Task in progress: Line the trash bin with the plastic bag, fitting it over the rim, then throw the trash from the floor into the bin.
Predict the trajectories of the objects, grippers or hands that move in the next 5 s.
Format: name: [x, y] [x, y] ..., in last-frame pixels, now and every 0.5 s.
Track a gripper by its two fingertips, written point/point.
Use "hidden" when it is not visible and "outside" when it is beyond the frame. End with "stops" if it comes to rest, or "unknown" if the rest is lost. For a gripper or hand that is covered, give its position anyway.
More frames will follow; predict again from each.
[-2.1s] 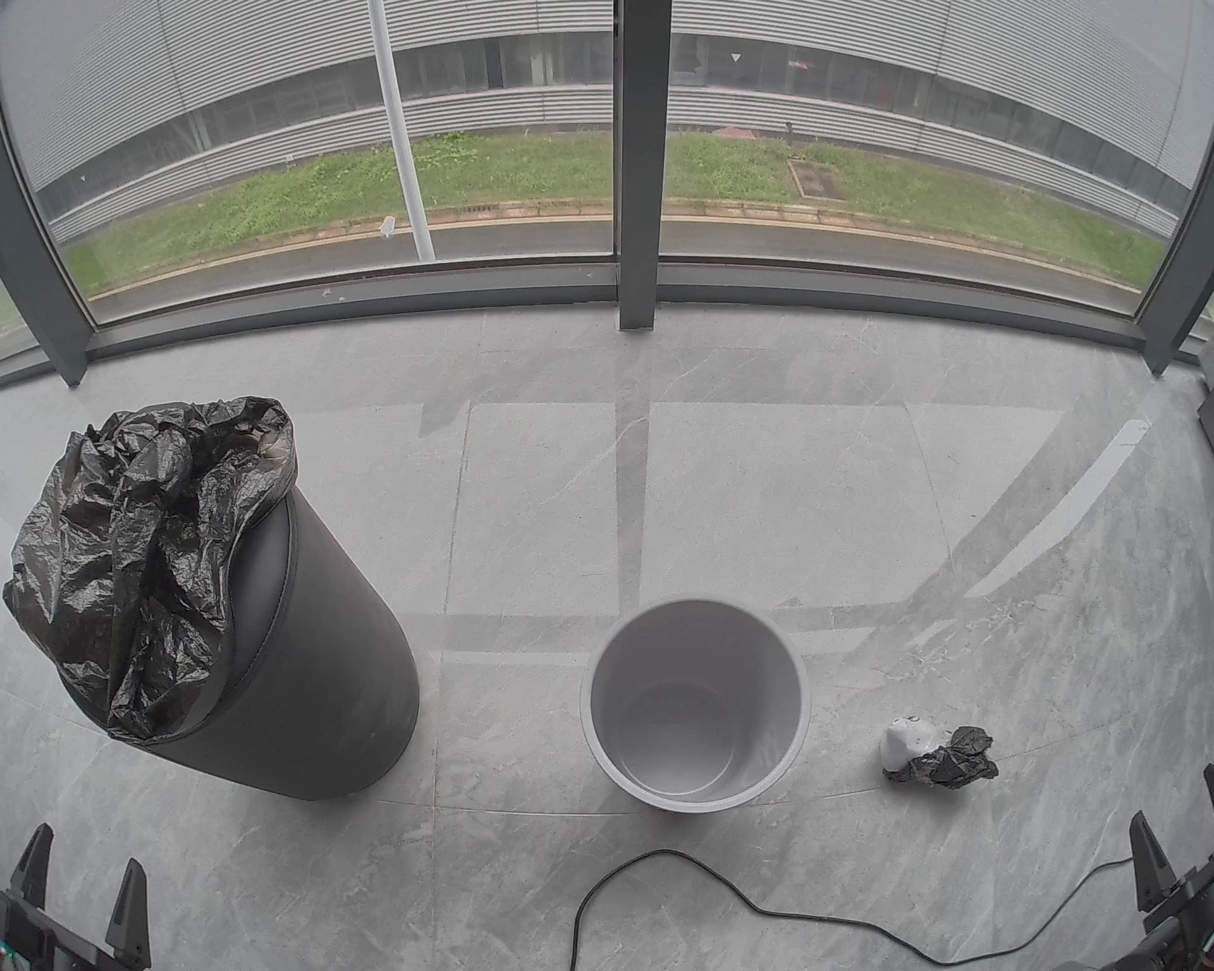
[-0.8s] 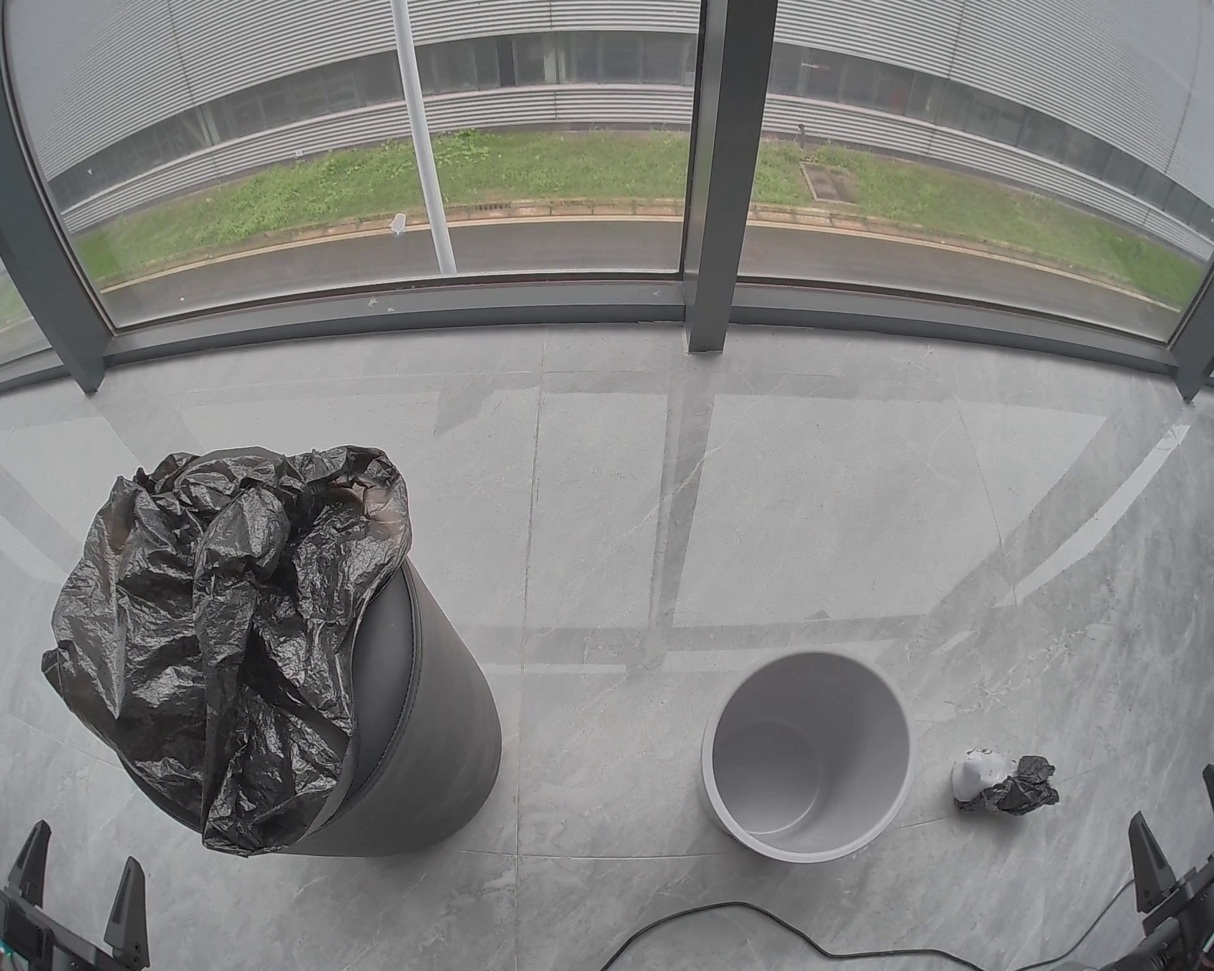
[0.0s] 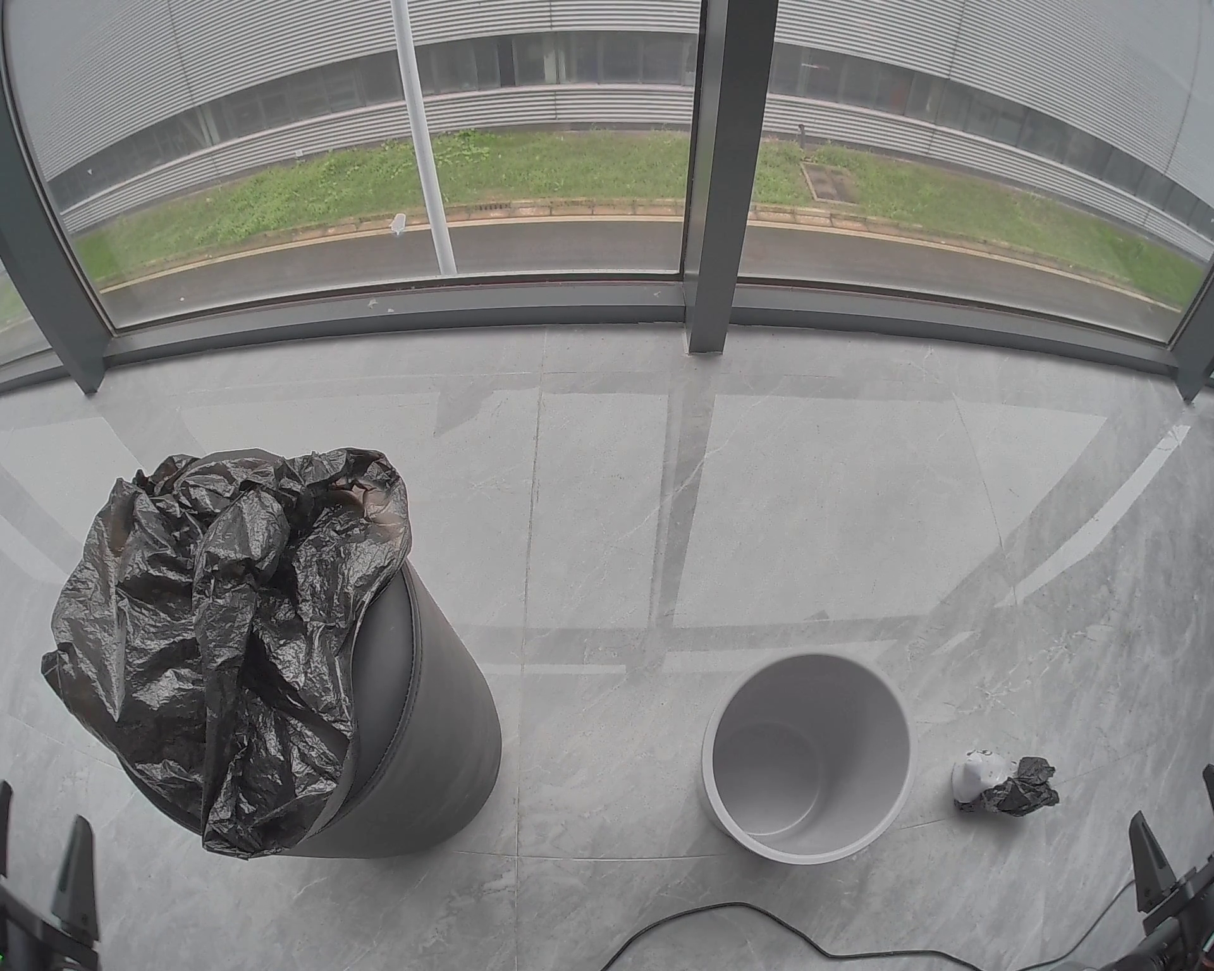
robot's left gripper: [6, 781]/[78, 817] [141, 772]/[171, 814] [176, 727]/[241, 709] [198, 740]/[271, 718] [211, 753]/[287, 731] [255, 756]/[263, 755] [236, 696]/[240, 697] [149, 655]/[153, 657] [170, 779]/[180, 782] [198, 809]/[268, 791] [217, 769]/[299, 768]
robot's right gripper: [1148, 811]/[1212, 768] [1148, 811]/[1212, 768] [1147, 812]/[1212, 768] [1147, 812]/[1212, 768] [1148, 811]/[1212, 768] [1148, 811]/[1212, 768] [1148, 811]/[1212, 768] [1130, 821]/[1196, 774] [1107, 835]/[1175, 783] stops

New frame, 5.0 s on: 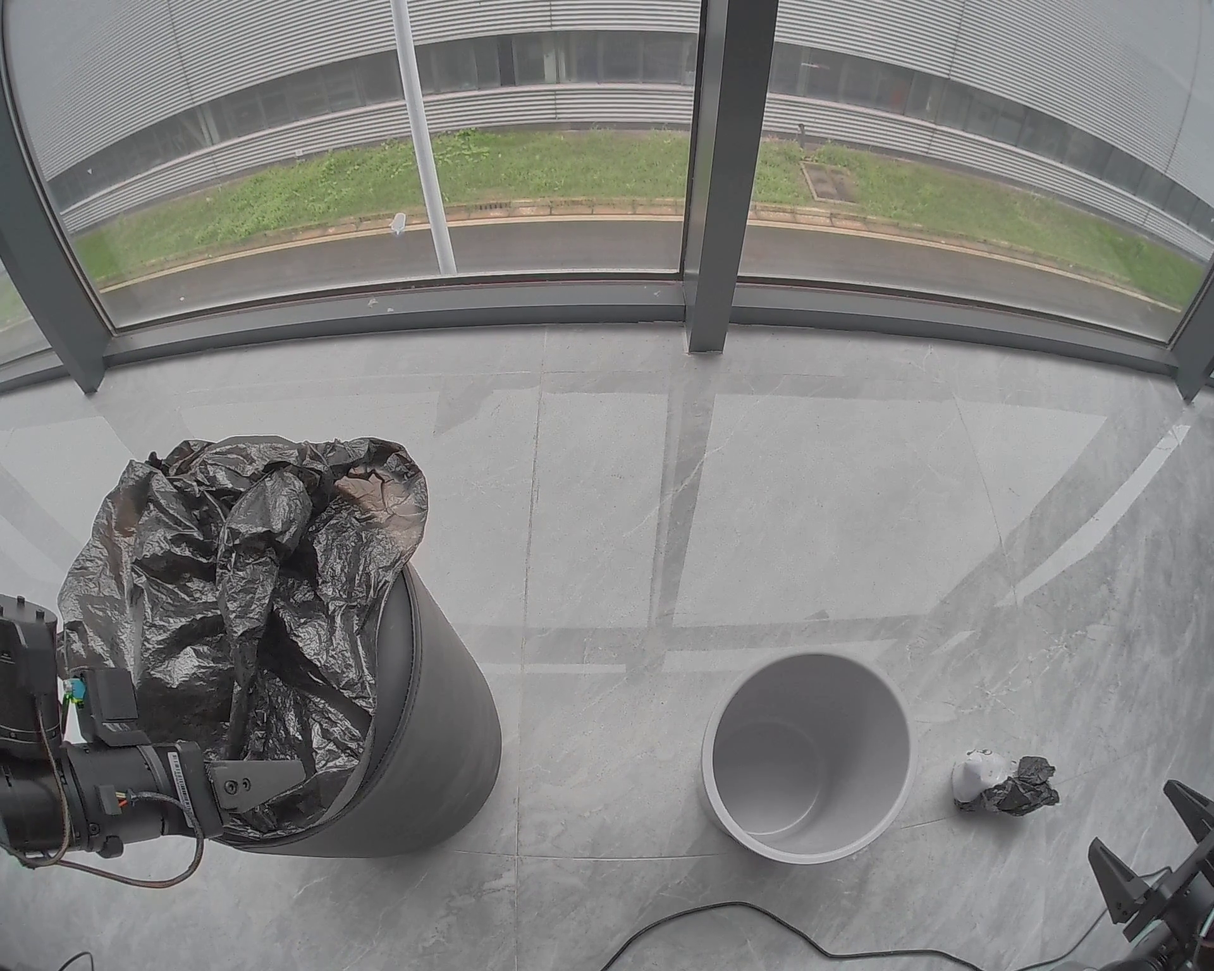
black plastic bag: [243, 620] [247, 618] [254, 614] [276, 572] [307, 526] [316, 558] [308, 548] [313, 521] [315, 506] [318, 506] [359, 499]
robot's left gripper: [217, 769]/[299, 768] [229, 728]/[315, 731] [268, 724]/[276, 726] [231, 606]/[236, 608] [232, 490]/[238, 493] [179, 375]/[185, 377] [189, 345]/[195, 347] [205, 310]/[211, 312] [214, 298]/[221, 300] [215, 299]/[221, 300] [233, 305]/[239, 307]
robot's right gripper: [1104, 836]/[1173, 783] [1103, 837]/[1171, 784] [1104, 837]/[1172, 784] [1105, 836]/[1173, 783] [1086, 850]/[1156, 793] [1102, 784]/[1166, 706] [916, 593]/[983, 502] [561, 543]/[648, 463] [508, 623]/[582, 538] [475, 602]/[548, 523] [520, 563]/[523, 560]

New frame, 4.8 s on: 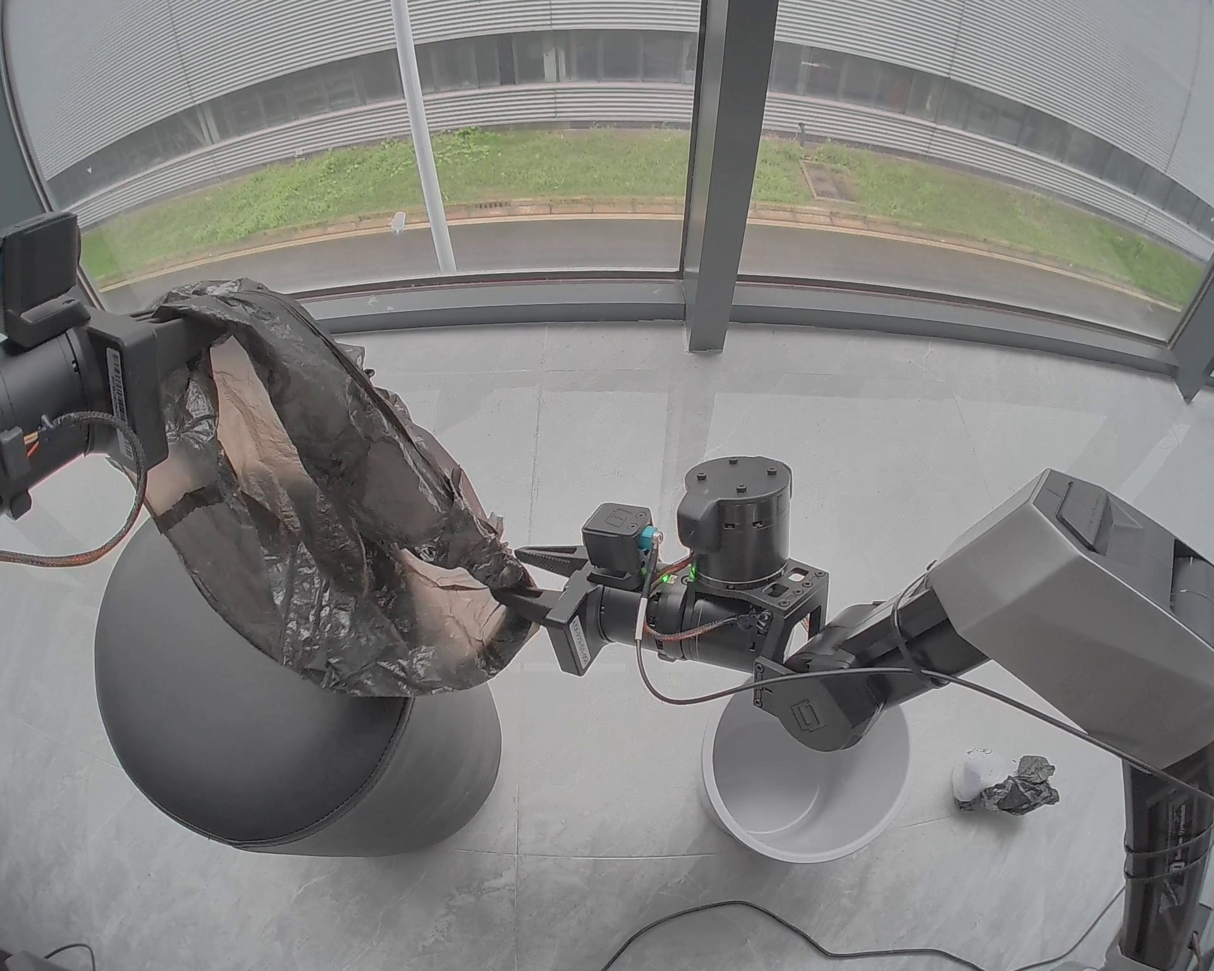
black plastic bag: [322, 506] [413, 487] [588, 491] [677, 603] [691, 671] [693, 729] [695, 743] [676, 737] [662, 736] [688, 709] [736, 686]
robot's left gripper: [221, 304]/[227, 305] [302, 324]/[307, 326] [506, 332]/[511, 331] [582, 493]/[587, 493] [608, 601]/[613, 602] [599, 667]/[603, 669] [614, 703]/[619, 704] [585, 726]/[589, 727] [547, 738]/[550, 739] [554, 742]/[558, 743] [529, 713]/[531, 712]
robot's right gripper: [497, 576]/[518, 552] [581, 566]/[585, 562] [699, 577]/[703, 573] [754, 665]/[758, 661] [777, 739]/[780, 735] [784, 786]/[787, 781] [770, 764]/[773, 761] [704, 753]/[707, 750] [615, 749]/[619, 747] [650, 665]/[653, 663] [719, 602]/[722, 599]

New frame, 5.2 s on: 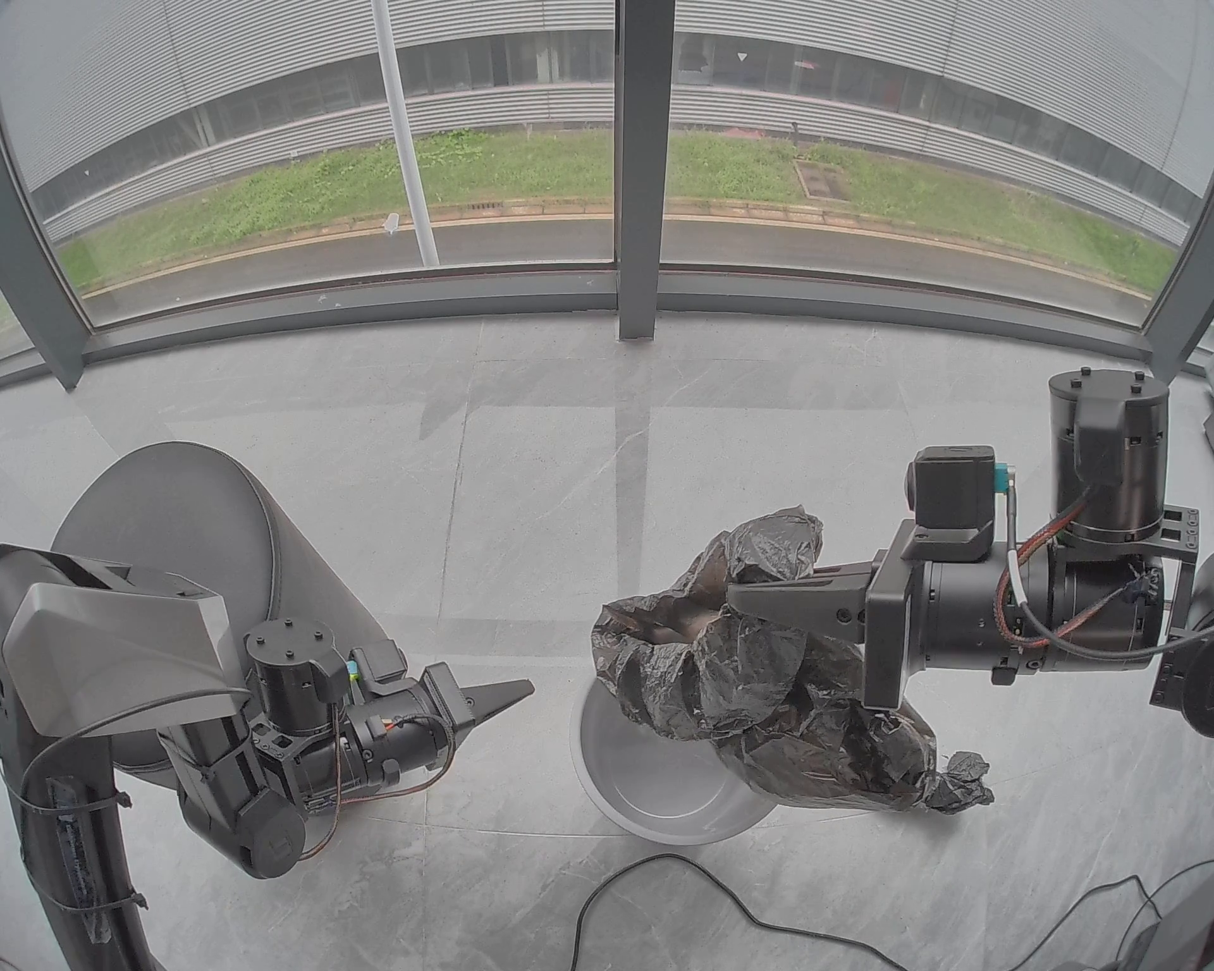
black plastic bag: [759, 679] [797, 635] [835, 573] [860, 533] [881, 497] [899, 455] [896, 437] [894, 404] [903, 392] [895, 404] [896, 404]
robot's left gripper: [529, 685]/[531, 682] [557, 662]/[573, 623] [568, 651]/[591, 590] [604, 600]/[611, 520] [649, 580]/[656, 501] [699, 526]/[692, 434] [711, 461]/[683, 359] [699, 443]/[667, 341] [704, 412]/[667, 310] [705, 455]/[675, 354] [717, 457]/[675, 345]
robot's right gripper: [742, 583]/[746, 580] [802, 496]/[804, 493] [838, 382]/[840, 380] [875, 320]/[877, 319] [898, 228]/[899, 228] [913, 182]/[914, 183] [921, 133]/[921, 134] [925, 76]/[925, 79] [922, 71]/[922, 74] [921, 68]/[922, 71] [927, 80]/[927, 82]

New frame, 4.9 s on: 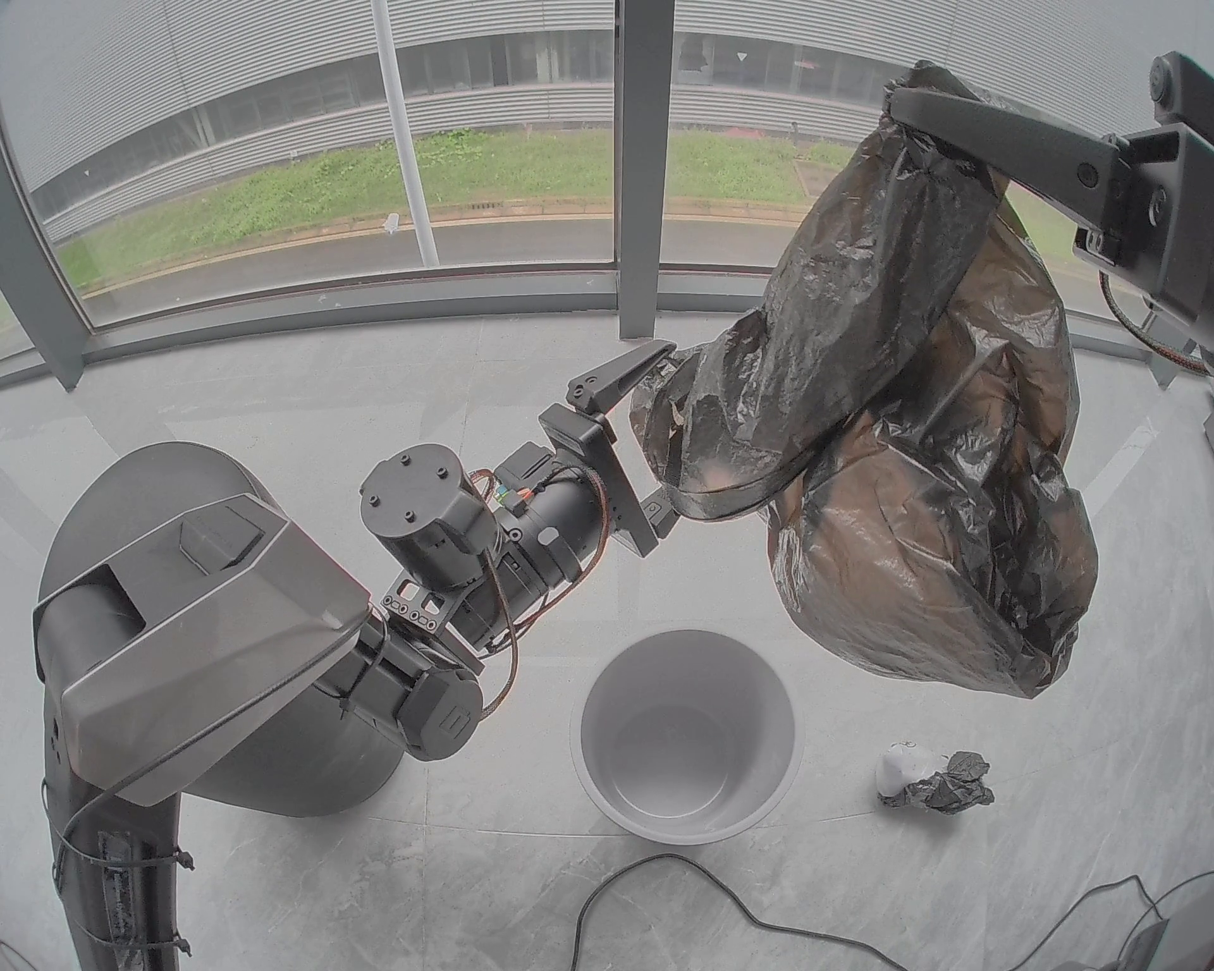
black plastic bag: [895, 406] [898, 396] [901, 386] [891, 405] [831, 540] [771, 632] [734, 666] [704, 686] [664, 700] [713, 702] [668, 700]
robot's left gripper: [712, 452]/[671, 344] [713, 446]/[669, 332] [713, 401]/[703, 374] [705, 387]/[704, 382] [735, 493]/[736, 490] [696, 583]/[699, 582] [703, 613]/[707, 612] [654, 639]/[658, 639] [599, 656]/[602, 656] [642, 657]/[645, 657] [593, 673]/[596, 673]
robot's right gripper: [923, 78]/[924, 80] [943, 78]/[943, 81] [963, 85]/[963, 87] [993, 172]/[992, 173] [931, 440]/[933, 436] [872, 628]/[874, 623] [832, 687]/[835, 683] [757, 689]/[760, 685] [692, 704]/[694, 700] [804, 695]/[806, 692] [699, 669]/[701, 665]

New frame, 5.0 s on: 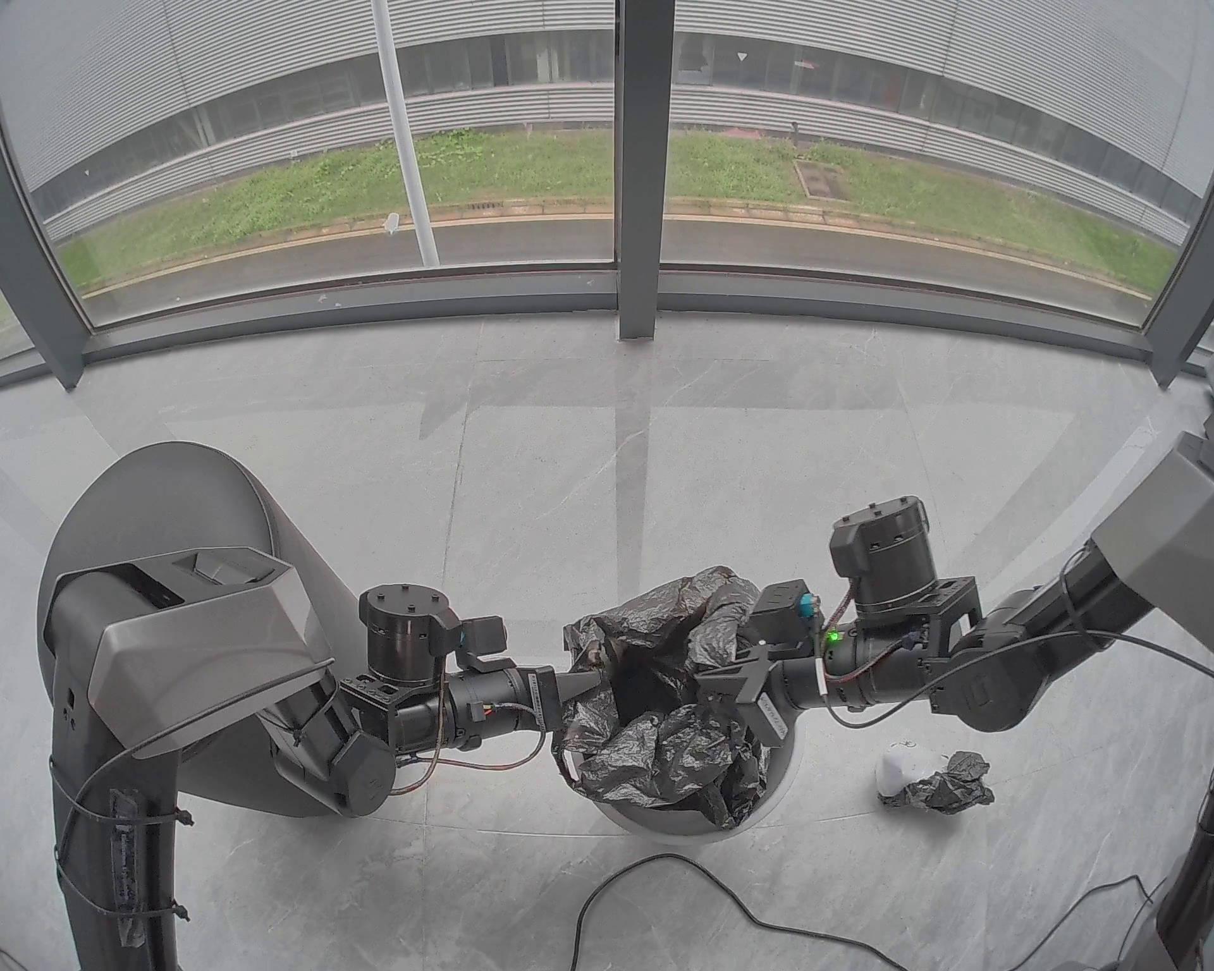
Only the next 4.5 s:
black plastic bag: [668, 700] [685, 706] [696, 723] [694, 726] [692, 726] [696, 725] [709, 719] stops
robot's left gripper: [593, 673]/[596, 673] [617, 703]/[620, 703] [588, 726]/[591, 726] [577, 753]/[580, 753] [568, 746]/[572, 746] [569, 743]/[572, 743] [572, 736]/[575, 736] [548, 737]/[611, 734] [577, 699]/[637, 695] [594, 690]/[653, 689]
robot's right gripper: [699, 669]/[701, 665] [751, 718]/[753, 715] [793, 758]/[795, 755] [794, 772]/[796, 769] [790, 777]/[792, 773] [804, 748]/[806, 745] [820, 733]/[823, 731] stops

